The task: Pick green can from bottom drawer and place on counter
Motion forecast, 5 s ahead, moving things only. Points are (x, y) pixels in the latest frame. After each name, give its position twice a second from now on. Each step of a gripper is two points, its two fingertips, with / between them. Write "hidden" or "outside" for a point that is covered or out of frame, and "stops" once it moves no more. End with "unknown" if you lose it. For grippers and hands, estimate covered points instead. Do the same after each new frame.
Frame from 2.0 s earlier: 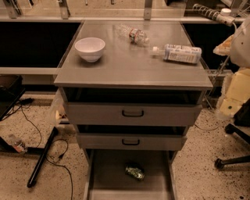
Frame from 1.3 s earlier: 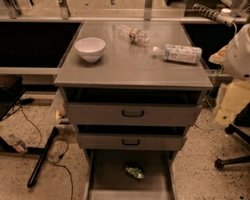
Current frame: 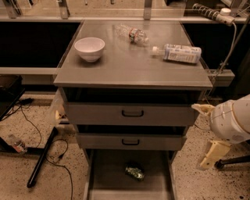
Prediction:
robot gripper with yellow fingers: (192, 106)/(200, 168) (191, 108)/(198, 169) (189, 113)/(195, 172) (186, 123)/(188, 176) (184, 129)/(185, 178) (178, 136)/(179, 182) (165, 147)/(167, 192) (160, 150)/(159, 192) (158, 149)/(153, 188) (160, 150)/(155, 186) (158, 151)/(152, 186)

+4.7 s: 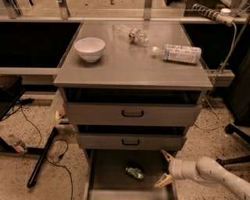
robot gripper with yellow fingers: (161, 150)/(155, 186) (157, 152)/(151, 186) (153, 154)/(146, 187) (149, 155)/(142, 187) (146, 156)/(140, 188) (143, 157)/(137, 189) (141, 158)/(136, 189) (140, 160)/(134, 188) (138, 163)/(134, 183) (137, 165)/(134, 179) (140, 165)/(137, 179)

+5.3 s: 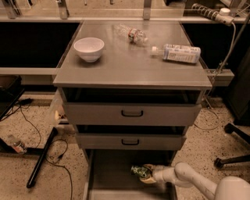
crumpled green can: (141, 171) (149, 171) (157, 168) (158, 163) (162, 154) (166, 147) (166, 145) (166, 146) (169, 139) (171, 127) (170, 104)
robot gripper with yellow fingers: (143, 165)/(140, 179) (152, 164)/(148, 179) (159, 161)/(155, 177) (159, 155)/(157, 172) (162, 146)/(162, 164) (166, 138)/(166, 157) (166, 135)/(166, 154) (165, 136)/(167, 156) (168, 129)/(171, 150) (170, 116)/(173, 139) (169, 92)/(173, 116)

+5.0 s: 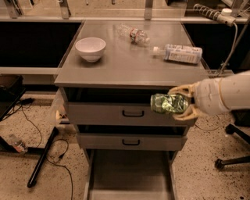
crumpled green can: (170, 104) (172, 94) (165, 81) (153, 67) (141, 53) (143, 47) (145, 41) (140, 47) (141, 47) (142, 50) (148, 58)
robot gripper with yellow fingers: (169, 92)/(173, 116) (171, 82)/(175, 107) (163, 69)/(167, 94) (152, 56)/(156, 79) (140, 42)/(145, 64) (144, 37)/(144, 57) (148, 31)/(143, 51) (144, 36)/(138, 56) (145, 36)/(139, 56) (146, 33)/(139, 59) (150, 24)/(140, 69)

